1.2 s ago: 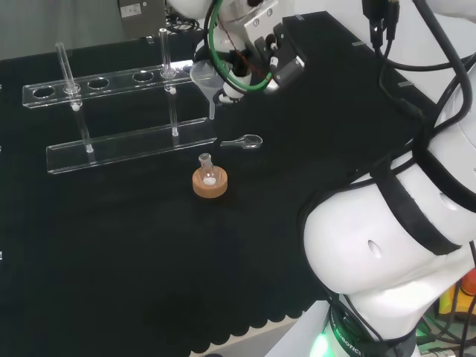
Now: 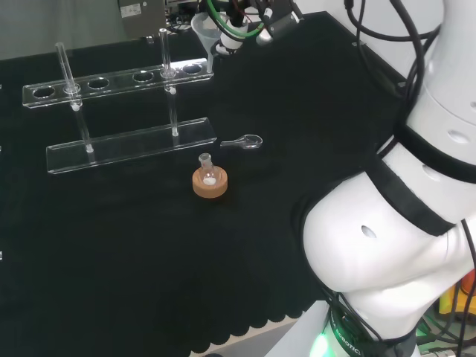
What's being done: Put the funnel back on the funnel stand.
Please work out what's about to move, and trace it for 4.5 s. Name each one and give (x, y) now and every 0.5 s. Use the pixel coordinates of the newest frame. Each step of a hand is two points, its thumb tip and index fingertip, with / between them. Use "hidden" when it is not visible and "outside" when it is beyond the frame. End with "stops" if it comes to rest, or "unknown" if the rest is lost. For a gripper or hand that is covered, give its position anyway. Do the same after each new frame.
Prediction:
translucent plastic funnel: (208, 36) (206, 29) (201, 31) (197, 37) (195, 42) (193, 48) (192, 55) (191, 62) stops
five-fingered robot hand: (216, 51)/(205, 18) (212, 42)/(202, 11) (207, 43)/(198, 13) (204, 48)/(195, 18) (203, 53)/(193, 23) (201, 59)/(190, 28) (199, 62)/(188, 29) (197, 65)/(184, 28) (196, 62)/(186, 22) (198, 57)/(193, 18)

